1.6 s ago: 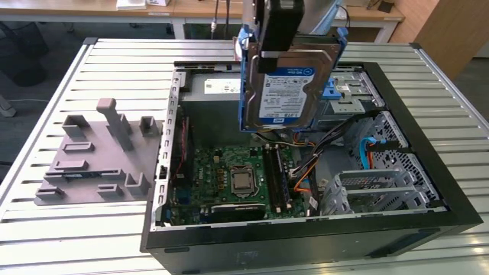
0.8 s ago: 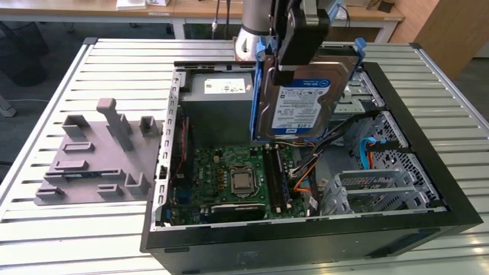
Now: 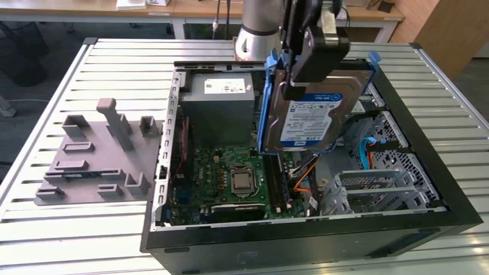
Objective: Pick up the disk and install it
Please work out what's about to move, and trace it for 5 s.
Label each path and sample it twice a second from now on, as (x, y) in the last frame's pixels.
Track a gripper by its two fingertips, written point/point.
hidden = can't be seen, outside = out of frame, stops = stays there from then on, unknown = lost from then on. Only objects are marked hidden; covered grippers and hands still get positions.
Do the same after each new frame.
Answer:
hard disk in blue caddy: (315, 108) (323, 114) (332, 119) (341, 124) (350, 130) (362, 136) (371, 137) (378, 138) (386, 138) (393, 139) (398, 139)
black Robotiq gripper: (293, 98)/(292, 89) (303, 105)/(301, 96) (313, 112)/(311, 103) (322, 119)/(320, 110) (333, 126)/(331, 117) (347, 132)/(344, 123) (357, 133)/(354, 124) (366, 134)/(363, 125) (376, 134)/(372, 125) (385, 135)/(381, 126) (392, 136)/(388, 126)

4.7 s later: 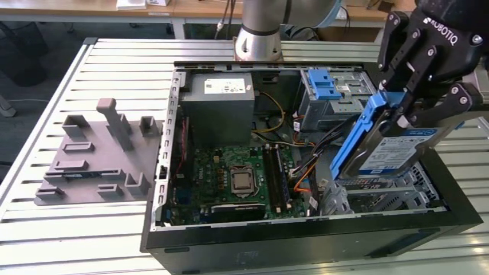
hard disk in blue caddy: (396, 139) (399, 140) (402, 141) (406, 141) (406, 142) (407, 143) (407, 146) (408, 148) (407, 150) (405, 152) (402, 155)
black Robotiq gripper: (389, 135)/(385, 126) (393, 136)/(389, 127) (398, 137)/(394, 128) (402, 137)/(398, 128) (402, 138)/(398, 129) (403, 139)/(399, 130) (403, 142)/(399, 133) (403, 144)/(399, 135) (402, 146)/(398, 137) (401, 148)/(397, 139) (399, 150)/(395, 141)

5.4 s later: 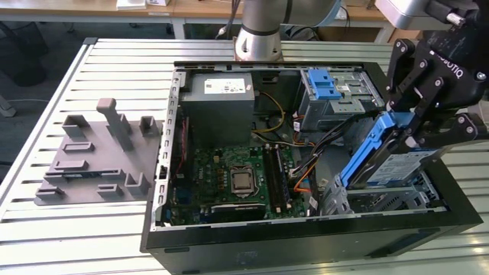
hard disk in blue caddy: (400, 157) (395, 161) (392, 164) (390, 165) (390, 165) (389, 167) (386, 169) (384, 172) (382, 174) (379, 177) (369, 190)
black Robotiq gripper: (397, 153)/(393, 144) (393, 157)/(389, 148) (390, 160)/(386, 151) (389, 161)/(385, 153) (389, 161)/(385, 153) (387, 163)/(383, 155) (385, 165)/(381, 157) (383, 168)/(380, 159) (381, 170)/(378, 161) (380, 172)/(376, 161) (379, 175)/(371, 154)

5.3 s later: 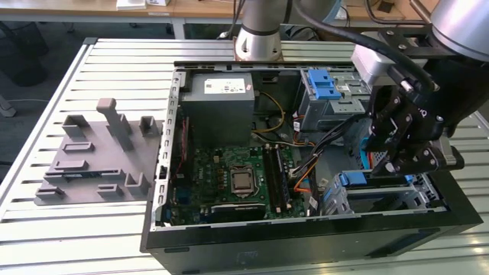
black Robotiq gripper: (378, 176)/(368, 150) (374, 172)/(368, 155) (372, 169)/(368, 158) (371, 168)/(368, 160) (371, 168)/(368, 160) (371, 168)/(368, 160) (376, 168)/(373, 160) (387, 167)/(384, 160) (397, 164)/(394, 157) (398, 155)/(395, 148) (394, 144)/(391, 138)

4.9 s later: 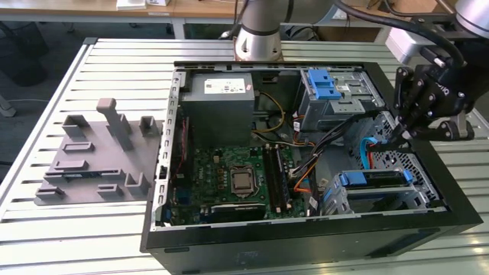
black SATA power connector: (384, 146) (384, 146) (384, 146) (384, 146) (384, 146) (384, 146) (384, 146) (383, 146) (384, 150) (384, 153) (385, 157)
black Robotiq gripper: (394, 144)/(391, 138) (394, 142)/(390, 136) (393, 142)/(388, 135) (392, 146)/(385, 135) (390, 148)/(383, 135) (389, 149)/(382, 137) (388, 149)/(383, 139) (387, 148)/(385, 143) (387, 153)/(385, 147) (387, 157)/(385, 152) (387, 161)/(385, 156)

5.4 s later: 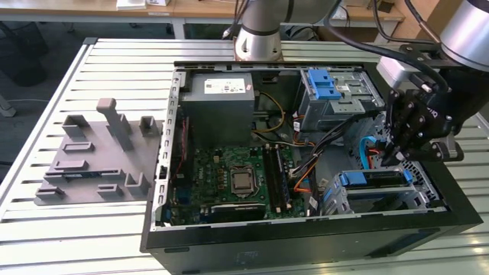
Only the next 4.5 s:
black SATA power connector: (386, 160) (386, 163) (386, 166) (386, 169) stops

